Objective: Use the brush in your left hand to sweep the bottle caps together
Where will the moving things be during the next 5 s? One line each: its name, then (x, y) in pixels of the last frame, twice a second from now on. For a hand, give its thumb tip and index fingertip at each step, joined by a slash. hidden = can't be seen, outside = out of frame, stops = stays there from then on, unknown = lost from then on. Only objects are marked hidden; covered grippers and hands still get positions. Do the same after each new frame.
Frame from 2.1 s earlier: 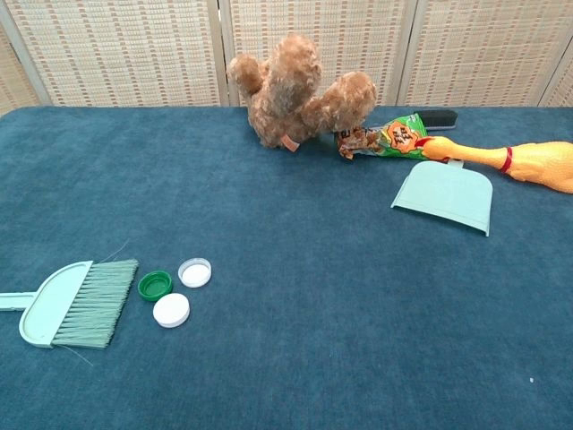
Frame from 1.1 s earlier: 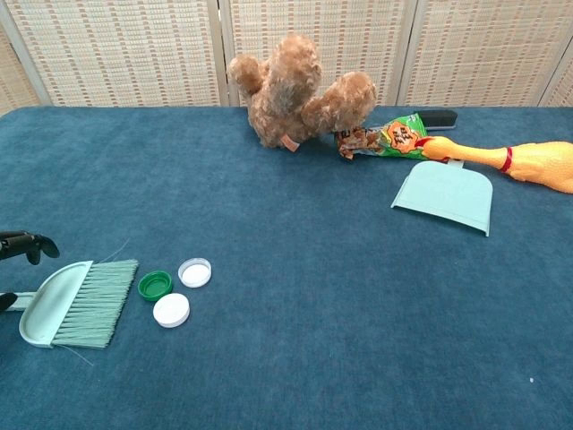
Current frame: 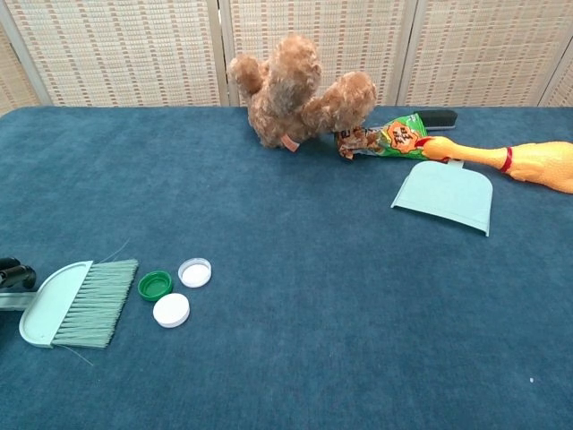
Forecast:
mint green hand brush: (73, 303) (73, 303) (71, 302) (67, 295) (71, 270) (104, 251) (156, 275) (172, 275) (150, 250) (118, 214) (80, 178)
green bottle cap: (155, 286) (155, 286) (155, 286) (155, 286) (155, 286) (155, 286) hidden hidden hidden hidden (99, 227)
white bottle cap: (171, 310) (171, 310) (171, 310) (171, 310) (171, 310) (171, 310) hidden hidden (147, 292) (121, 286) (115, 284)
translucent bottle cap: (194, 272) (194, 272) (194, 272) (194, 272) (194, 272) (194, 272) hidden hidden (192, 270) (194, 259) (194, 256)
left robot hand: (0, 306)/(29, 285) (0, 302)/(20, 288) (0, 297)/(17, 285) (0, 284)/(10, 273) (0, 248)/(4, 235) (13, 213)/(10, 200) (47, 226)/(17, 220) (79, 225)/(48, 223) (74, 201)/(45, 204) (49, 170)/(23, 172) (12, 136)/(4, 138)

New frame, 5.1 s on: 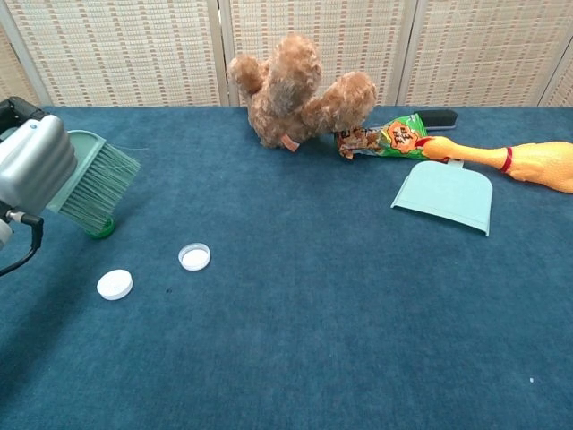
mint green hand brush: (73, 171) (97, 180) (96, 252) (62, 259) (39, 237) (18, 213) (62, 206) (122, 211) (163, 230) (169, 244) (163, 230)
white bottle cap: (115, 284) (115, 284) hidden hidden hidden hidden hidden hidden (10, 245) stops
left robot hand: (4, 129)/(0, 131) (6, 127)/(0, 127) (16, 203)/(0, 203) (11, 210)/(0, 210) (0, 188)/(0, 188) (0, 167)/(0, 167) (11, 146)/(0, 143) (58, 142)/(36, 138) (127, 164)/(101, 164) (142, 179)/(119, 180) (129, 168)/(106, 168)

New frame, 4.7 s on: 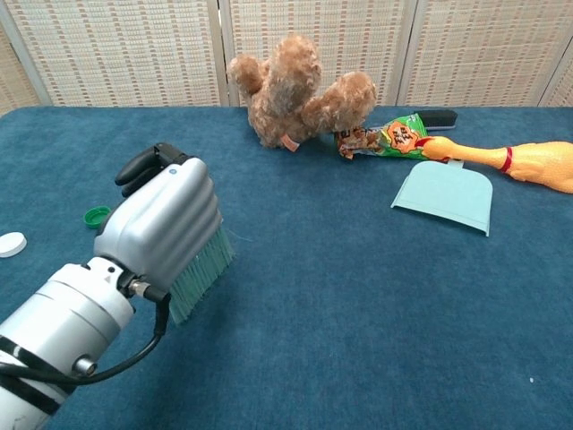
mint green hand brush: (168, 245) (160, 220) (128, 202) (124, 181) (153, 192) (174, 233) (171, 243) (145, 233) (117, 220) (83, 203) (59, 190)
translucent bottle cap: hidden (192, 256) (190, 257) (190, 257) (190, 257) hidden hidden hidden hidden hidden (81, 235)
left robot hand: (141, 181)/(118, 182) (121, 159)/(98, 159) (93, 145)/(71, 146) (75, 121)/(51, 122) (95, 122)/(70, 123) (126, 172)/(102, 175) (122, 189)/(98, 192) (94, 190)/(73, 192) (70, 182)/(49, 183) (36, 166)/(19, 166) (11, 153)/(0, 153)

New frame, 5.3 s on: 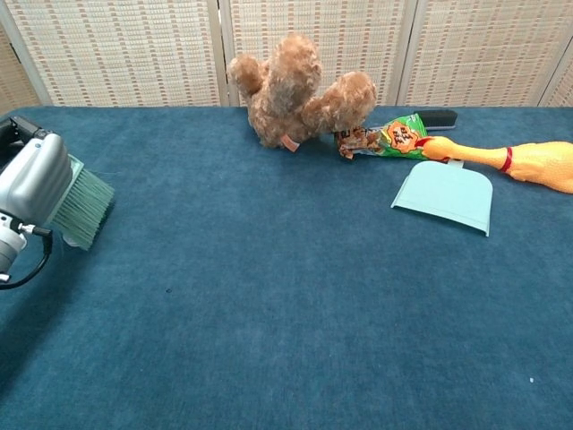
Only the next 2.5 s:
mint green hand brush: (54, 187) (92, 215) (93, 269) (80, 301) (74, 311) (79, 316)
left robot hand: (4, 149)/(0, 149) (12, 157)/(0, 157) (1, 214)/(0, 205) (1, 272)/(29, 245) (0, 284)/(79, 231) (0, 264)/(43, 219)

